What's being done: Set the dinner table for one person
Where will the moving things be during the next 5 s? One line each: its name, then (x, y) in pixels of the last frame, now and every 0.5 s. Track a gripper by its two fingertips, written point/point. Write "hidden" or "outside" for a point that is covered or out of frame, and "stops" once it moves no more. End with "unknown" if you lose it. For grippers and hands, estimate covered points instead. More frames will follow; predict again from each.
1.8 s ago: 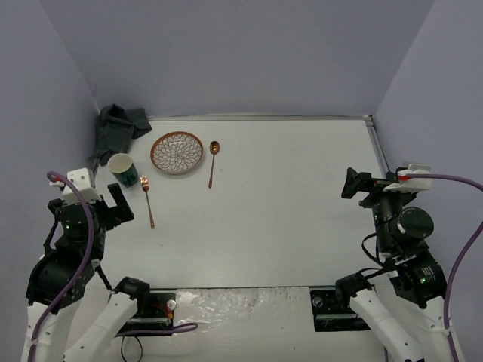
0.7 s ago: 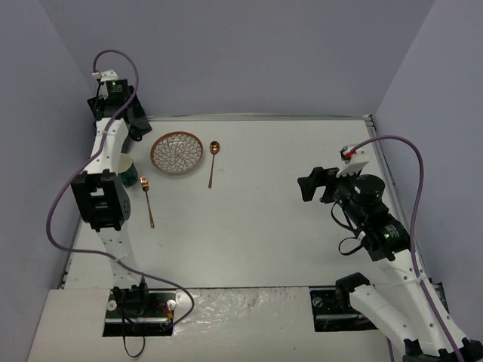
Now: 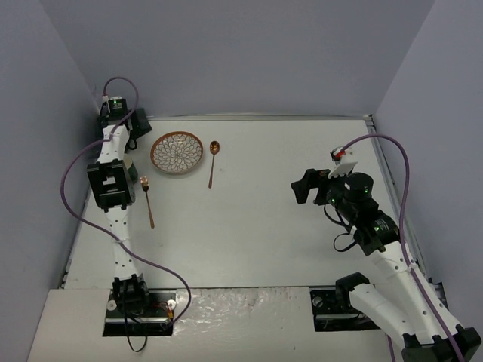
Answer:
dark checked cloth placemat: (118, 131) (116, 126) (118, 118) (169, 117) (268, 187) (283, 236) (255, 246) (253, 243) stops
robot's left gripper: (110, 141)/(131, 136) (115, 142)/(115, 142) (84, 71)/(84, 71) (198, 58)/(198, 58) (292, 144)/(292, 144) (259, 166)/(259, 166) (225, 178)/(225, 178) (220, 173)/(220, 173) (222, 178)/(222, 178) stops
robot's right gripper: (293, 184)/(318, 180) (291, 186)/(316, 181) (292, 186)/(317, 181) (298, 184)/(323, 178) (317, 184)/(346, 180) (305, 187)/(333, 184) (266, 219)/(288, 211) (223, 263)/(238, 246) (208, 271)/(218, 254) (204, 270)/(212, 255) (204, 268)/(210, 258)

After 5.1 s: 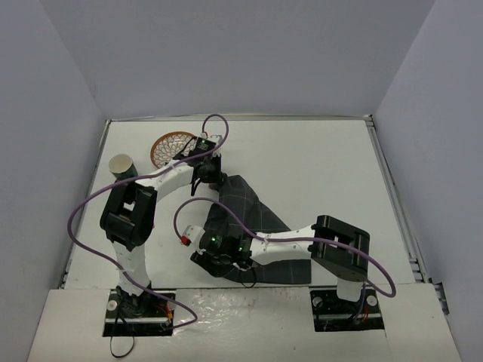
dark checked cloth placemat: (251, 241) (254, 239) (260, 210) (264, 190) (292, 183) (306, 202) (292, 213) (284, 209) stops
robot's left gripper: (221, 181)/(221, 181) (219, 180)/(219, 180) (213, 180)/(213, 180) (207, 163)/(207, 163) (228, 175)/(228, 175) (237, 189)/(237, 189) (230, 183)/(230, 183) (234, 178)/(234, 178) (218, 163)/(231, 164) (205, 163)/(227, 165) (232, 207)/(241, 208)
robot's right gripper: (205, 267)/(209, 259) (219, 254)/(219, 254) (285, 176)/(285, 176) (331, 153)/(331, 153) (358, 141)/(358, 141) (403, 146)/(403, 146) (355, 152)/(355, 152) (341, 157)/(341, 157) (336, 135)/(350, 136) (329, 158)/(348, 164) (327, 190)/(334, 194)

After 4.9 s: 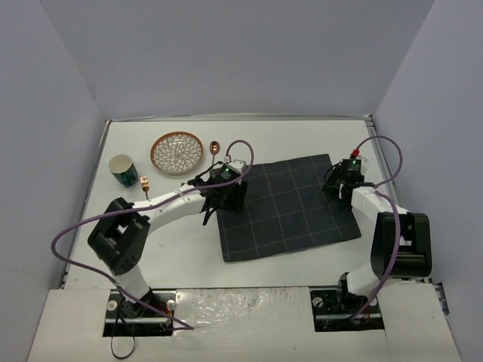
dark checked cloth placemat: (282, 207) (292, 199) (297, 194) (297, 194) (297, 194) (294, 194) stops
robot's left gripper: (231, 205)/(240, 207) (245, 210)/(250, 211) (252, 208)/(260, 208) (231, 178)/(241, 177) (234, 181)/(239, 181) (231, 185)/(232, 185) (229, 185)/(231, 185) (223, 181)/(238, 179) (253, 204)/(262, 205) (252, 220)/(258, 222) (252, 221)/(256, 222)
robot's right gripper: (327, 189)/(334, 193) (338, 179)/(344, 184) (342, 162)/(348, 167) (329, 140)/(341, 144) (310, 146)/(322, 145) (306, 145)/(319, 143) (301, 142)/(314, 140) (315, 126)/(334, 126) (345, 170)/(358, 176) (348, 181)/(356, 186) (353, 182)/(361, 187)

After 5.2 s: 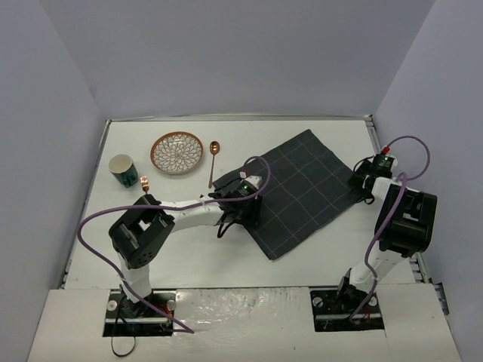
floral plate with brown rim: (177, 152) (177, 152) (177, 152) (177, 152) (177, 152) (178, 151) (179, 150) (212, 155) (291, 179) (295, 184) (299, 185)
robot's left gripper: (251, 221)/(257, 222) (262, 192)/(278, 195) (180, 174)/(203, 163) (163, 180)/(178, 162) (169, 180)/(179, 163) (172, 171)/(173, 169) (164, 173)/(164, 173) (191, 162)/(191, 162) (264, 178)/(264, 178) (274, 182)/(274, 182) (277, 184)/(277, 184)
robot's right gripper: (353, 182)/(361, 187) (368, 148)/(386, 159) (356, 133)/(379, 144) (321, 150)/(344, 154) (320, 165)/(343, 163) (317, 174)/(340, 172) (316, 176)/(340, 174) (316, 179)/(340, 176) (316, 184)/(340, 182) (316, 189)/(341, 186) (317, 190)/(341, 187)

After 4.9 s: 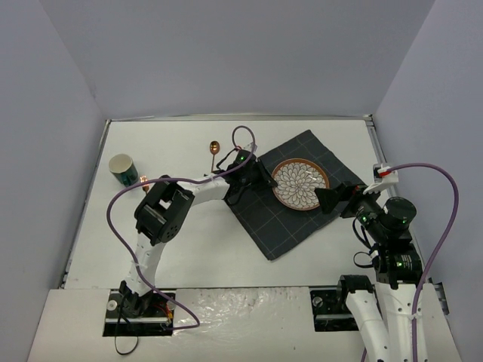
dark green mug: (123, 170) (123, 170) (123, 170) (123, 170) (123, 170) (123, 170) (124, 169) (129, 161) (168, 157) (206, 158) (211, 162)
robot's left gripper: (277, 184)/(277, 184) (274, 186)/(282, 181) (245, 174)/(266, 167) (114, 149)/(143, 143) (93, 171)/(113, 163) (106, 164)/(119, 159) (112, 166)/(118, 164) (117, 164)/(117, 164) (157, 151)/(158, 151) (193, 160)/(194, 160) (200, 163)/(200, 163)
robot's right gripper: (317, 190)/(341, 187) (317, 190)/(341, 187) (318, 190)/(344, 188) (316, 189)/(341, 187) (304, 194)/(327, 189) (301, 194)/(323, 190) (301, 194)/(323, 190) (299, 195)/(321, 190) (255, 194)/(276, 182) (216, 189)/(235, 174) (214, 180)/(223, 172)

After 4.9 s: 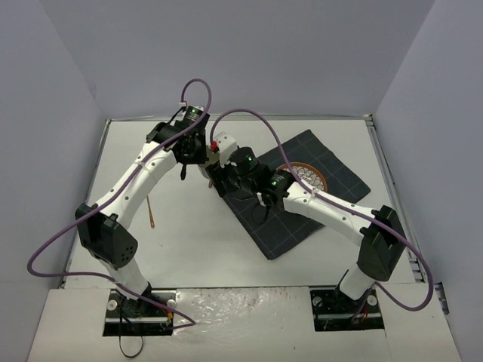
dark green mug: (211, 162) (211, 163) (236, 159) (277, 151) (318, 133) (313, 129) stops
robot's left gripper: (198, 162)/(198, 162) (198, 162)/(199, 162) (184, 158)/(200, 157) (138, 171)/(167, 165) (143, 184)/(171, 181) (137, 185)/(165, 183) (136, 185)/(164, 183) (135, 185)/(163, 184) (129, 189)/(157, 185) (125, 199)/(148, 191) (137, 197)/(147, 193)
robot's right gripper: (213, 182)/(225, 171) (218, 173)/(220, 172) (230, 185)/(232, 183) (282, 160)/(284, 159) (325, 139)/(327, 138) (318, 135)/(320, 134) (316, 137)/(318, 136) (314, 137)/(327, 127) (319, 107)/(344, 99) (246, 161)/(270, 149) (264, 174)/(290, 164)

